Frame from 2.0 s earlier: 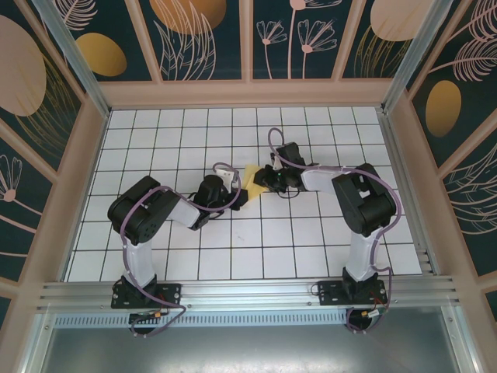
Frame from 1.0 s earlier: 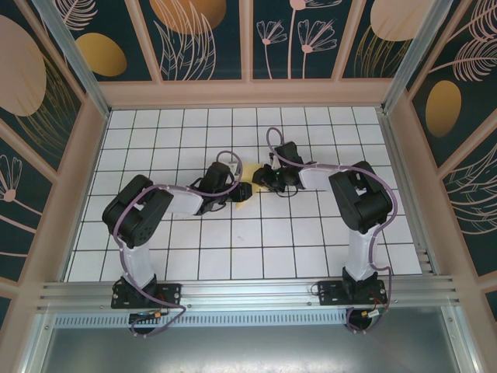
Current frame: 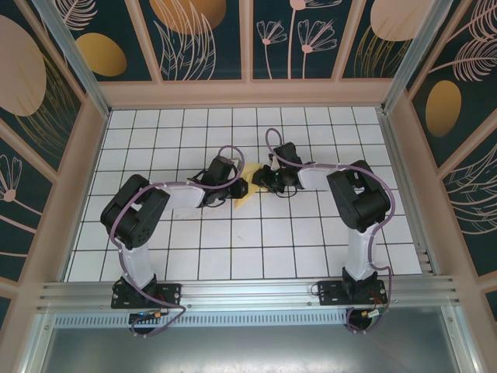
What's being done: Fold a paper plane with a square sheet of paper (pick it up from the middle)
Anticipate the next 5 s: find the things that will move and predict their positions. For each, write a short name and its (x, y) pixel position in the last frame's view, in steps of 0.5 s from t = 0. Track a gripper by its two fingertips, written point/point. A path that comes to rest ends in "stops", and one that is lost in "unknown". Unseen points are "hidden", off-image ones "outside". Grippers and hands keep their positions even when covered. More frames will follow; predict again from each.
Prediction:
yellow paper sheet: (250, 181) (257, 184) (265, 183) (266, 183) (267, 183) stops
robot's left gripper: (242, 188)/(246, 188) (249, 188)/(250, 188) (251, 183)/(252, 184) (254, 183)/(255, 184) (254, 181)/(255, 182) (254, 183)/(256, 184) (253, 182)/(255, 185) (248, 185)/(254, 192) (249, 184)/(253, 189) (252, 186)/(254, 188) (254, 194)/(256, 195)
robot's right gripper: (253, 182)/(259, 185) (261, 172)/(268, 177) (264, 169)/(275, 183) (258, 164)/(267, 176) (261, 172)/(267, 181) (260, 172)/(268, 183) (262, 175)/(266, 180) (264, 177)/(265, 179) (263, 178)/(264, 179) (265, 171)/(272, 180) (271, 177)/(278, 184)

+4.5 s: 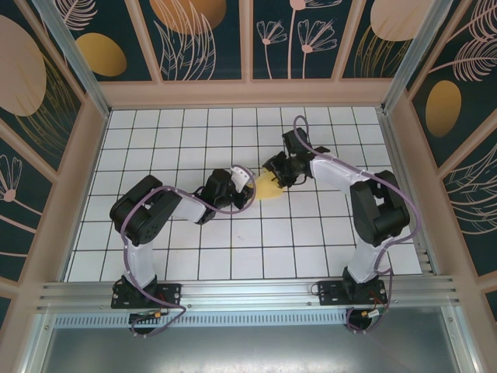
robot's left gripper: (252, 187)/(254, 188) (254, 194)/(256, 195) (260, 191)/(261, 191) (261, 191)/(262, 191) (261, 190)/(262, 190) (261, 189)/(262, 189) (261, 189)/(263, 189) (255, 186)/(260, 186) (254, 181)/(258, 181) stops
robot's right gripper: (266, 171)/(273, 180) (271, 177)/(278, 184) (269, 179)/(274, 183) (269, 184)/(275, 189) (268, 181)/(274, 185) stops

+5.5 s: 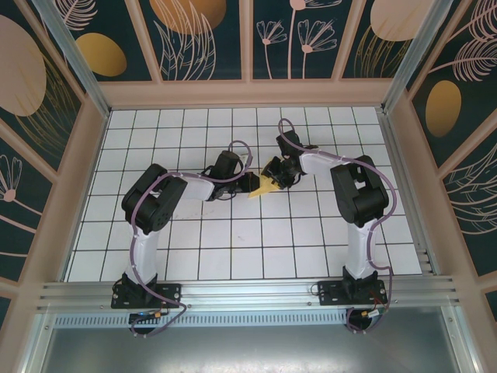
robot's right gripper: (266, 179)/(274, 185) (267, 179)/(274, 185) (271, 166)/(279, 171) (266, 167)/(267, 167) (264, 176)/(265, 177) (269, 176)/(269, 176) (273, 174)/(273, 175) (261, 173)/(261, 174) (263, 179)/(263, 179) (268, 181)/(268, 182) (277, 170)/(277, 170)

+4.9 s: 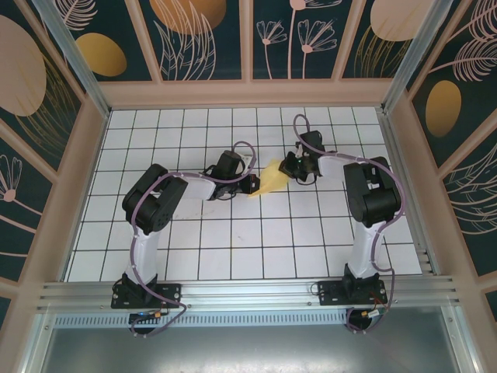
robot's right gripper: (280, 170)/(281, 170) (267, 172)/(267, 172) (281, 167)/(281, 167) (288, 156)/(289, 156) (269, 166)/(270, 166) (288, 165)/(288, 165) (275, 162)/(275, 162) (269, 178)/(270, 178) stops

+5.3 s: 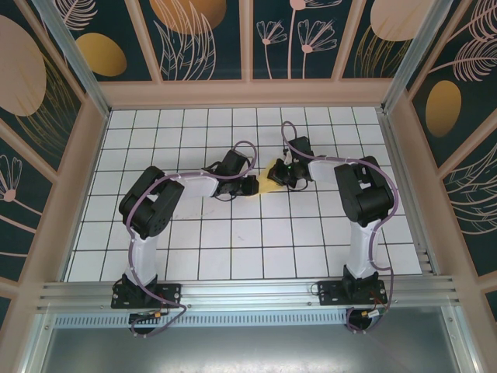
robot's left gripper: (255, 188)/(256, 188) (252, 190)/(253, 190) (247, 192)/(248, 192) (253, 179)/(255, 178) (255, 190)/(255, 190) (250, 192)/(250, 192) (252, 189)/(252, 189) (249, 191)/(250, 191) (248, 192)/(248, 192) (243, 195)/(244, 195) (249, 186)/(250, 186)

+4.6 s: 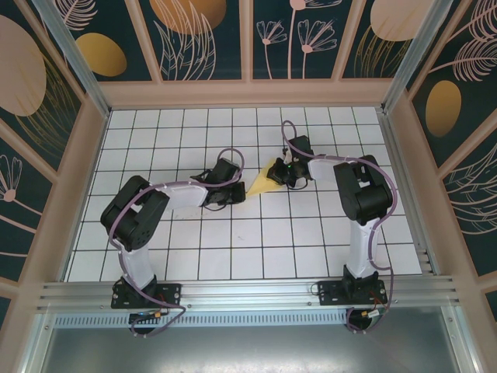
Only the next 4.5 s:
robot's left gripper: (242, 196)/(242, 196) (249, 190)/(250, 189) stops
robot's right gripper: (268, 178)/(269, 179) (268, 178)/(269, 178) (268, 178)/(269, 178) (268, 178)/(269, 178) (268, 178)/(269, 178) (257, 181)/(257, 181) (253, 186)/(254, 186) stops

